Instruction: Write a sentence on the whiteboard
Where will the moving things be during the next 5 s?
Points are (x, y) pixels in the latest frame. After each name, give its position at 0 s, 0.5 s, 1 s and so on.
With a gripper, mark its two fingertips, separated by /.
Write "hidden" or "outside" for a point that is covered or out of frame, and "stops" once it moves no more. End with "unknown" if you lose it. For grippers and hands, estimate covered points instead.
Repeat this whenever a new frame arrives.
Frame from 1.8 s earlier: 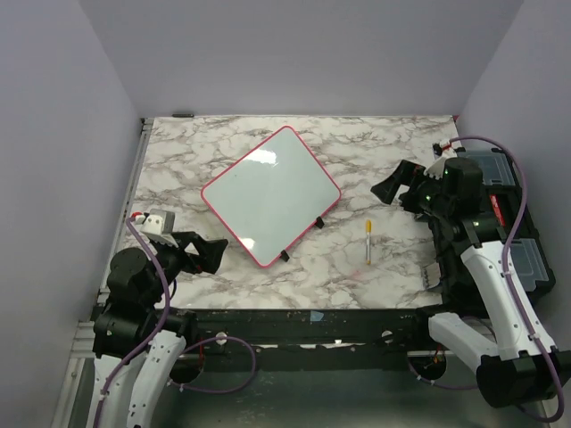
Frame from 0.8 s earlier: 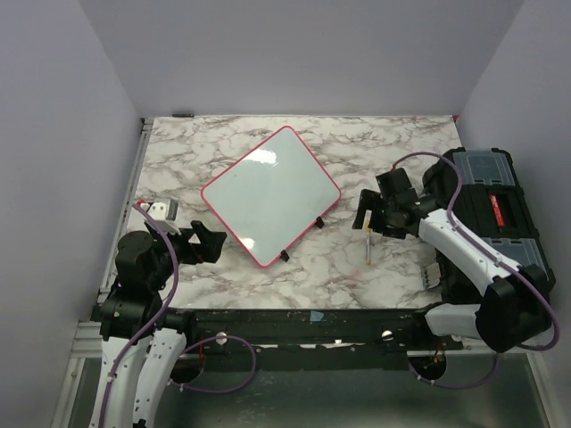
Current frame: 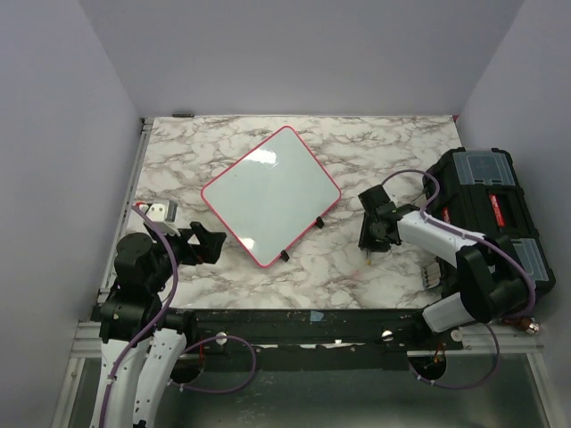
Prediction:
white marker pen: (368, 243) (366, 242) (363, 226) (346, 208) (315, 211) (289, 226) (276, 241) (273, 246) (272, 246) (271, 244) (271, 235)
yellow marker cap: hidden hidden (363, 194) (344, 187) (307, 191) (275, 207) (259, 223) (254, 230) hidden (248, 228) (245, 223)
robot's left gripper: (194, 229)/(224, 232) (193, 231)/(223, 234) (199, 232)/(229, 238) (215, 234)/(242, 243) (225, 233)/(248, 240) (227, 225)/(247, 225) (239, 225)/(256, 223) (251, 225)/(259, 224) (257, 229)/(258, 229) (256, 232)/(257, 232) (250, 224)/(251, 225)
robot's right gripper: (362, 247)/(372, 249) (365, 249)/(366, 249) (366, 228)/(367, 228) (347, 215)/(347, 215) (319, 215)/(319, 214) (291, 233)/(292, 233) (280, 243)/(281, 242) (276, 249)/(276, 248) (274, 245)/(275, 244) (270, 252)/(295, 226) (285, 218)/(304, 206)

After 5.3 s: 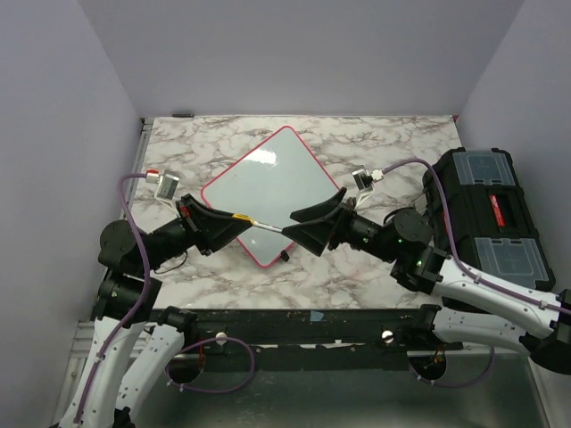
robot's right gripper: (284, 227)/(291, 213) (286, 230)/(282, 214) (277, 229)/(274, 218) (270, 225)/(269, 218) (265, 225)/(265, 219) (265, 225)/(264, 219) (265, 227)/(264, 217) (265, 224)/(264, 217) stops

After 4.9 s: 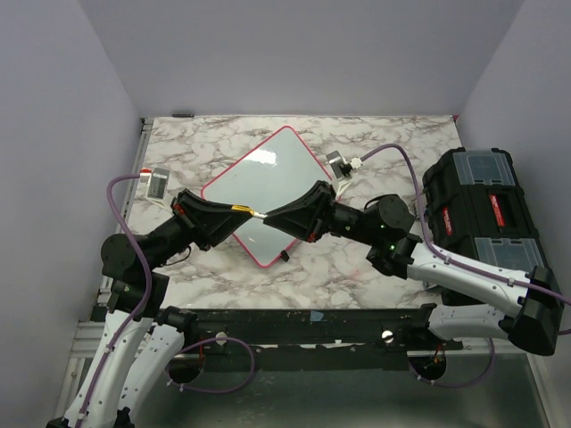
white marker pen: (273, 219) (276, 226) (284, 228) (293, 228) (300, 229) (304, 230) (307, 232) (307, 234) (306, 235) (309, 238) (313, 240)
yellow marker cap: (243, 210) (246, 216) hidden hidden hidden hidden (210, 252) stops
robot's left gripper: (249, 207)/(250, 208) (252, 213)/(252, 214) (241, 203)/(242, 204) (218, 198)/(219, 197) (207, 234)/(209, 232) (204, 248)/(205, 246) (204, 254)/(205, 251) (198, 257)/(206, 243) (188, 248)/(201, 226) (176, 211)/(201, 197) (189, 186)/(218, 183)
robot's right gripper: (264, 219)/(264, 218) (269, 225)/(269, 223) (278, 229)/(277, 228) (284, 228)/(284, 226) (295, 226)/(296, 224) (297, 228)/(298, 227) (298, 229)/(299, 228) (297, 232)/(298, 231) (298, 232)/(299, 231) (302, 234)/(303, 233) (304, 236)/(306, 235)

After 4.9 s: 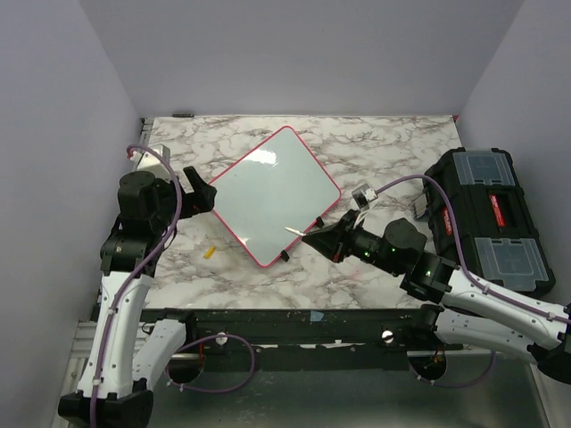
white marker pen: (312, 239) (313, 242) (310, 246) (304, 247) (309, 247) (308, 250) stops
robot's left gripper: (184, 193)/(214, 187) (203, 158)/(231, 157) (211, 162)/(236, 162) (212, 166)/(235, 164) (213, 179)/(233, 174) (211, 165)/(232, 161) (211, 159)/(233, 153) (228, 169)/(241, 165) (236, 168)/(244, 165) (249, 172)/(252, 171) (249, 172)/(254, 171)
robot's right gripper: (304, 235)/(305, 234) (305, 239)/(307, 238) (300, 244)/(302, 243) (295, 245)/(296, 244) (300, 245)/(302, 244) (299, 248)/(300, 247) stops

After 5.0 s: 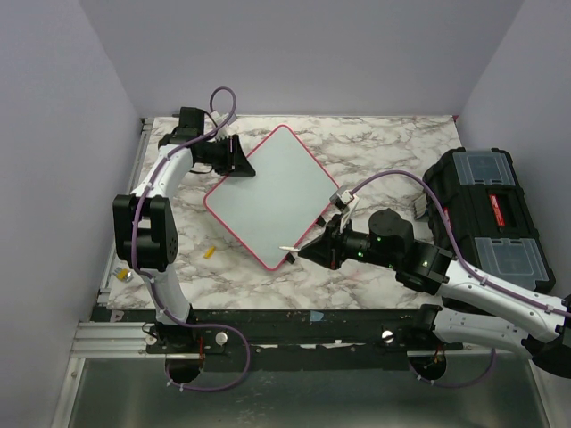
white marker pen: (307, 251) (305, 248) (303, 245) (291, 235) (277, 224) (262, 212) (258, 212) (256, 213) (262, 222) (263, 214) (258, 211)
robot's left gripper: (249, 172)/(255, 171) (249, 168)/(252, 168) (255, 168)/(255, 168) (259, 169)/(260, 169) stops
robot's right gripper: (299, 251)/(301, 250) (299, 252)/(300, 250) (297, 250)/(298, 248) (284, 231)/(286, 230) (264, 218)/(266, 217) (250, 210)/(252, 209) (243, 208)/(245, 207) (245, 211)/(247, 210) (253, 219)/(255, 218) (253, 213)/(255, 212) (243, 208)/(246, 206)

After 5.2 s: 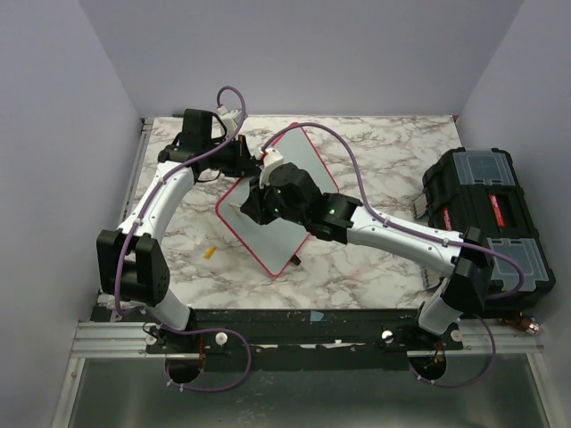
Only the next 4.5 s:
white marker pen: (255, 210) (255, 209) (258, 206) (264, 211) (266, 218) (268, 220) (277, 205) (274, 206) (271, 205) (269, 205)
robot's right gripper: (243, 208)/(245, 207) (244, 206)/(246, 205) (248, 202)/(250, 201) (254, 209)/(257, 208) (253, 219)/(255, 218) (258, 225)/(260, 224) (265, 199)/(267, 198) (265, 205)/(267, 204) (260, 202)/(262, 201) (259, 202)/(261, 201)

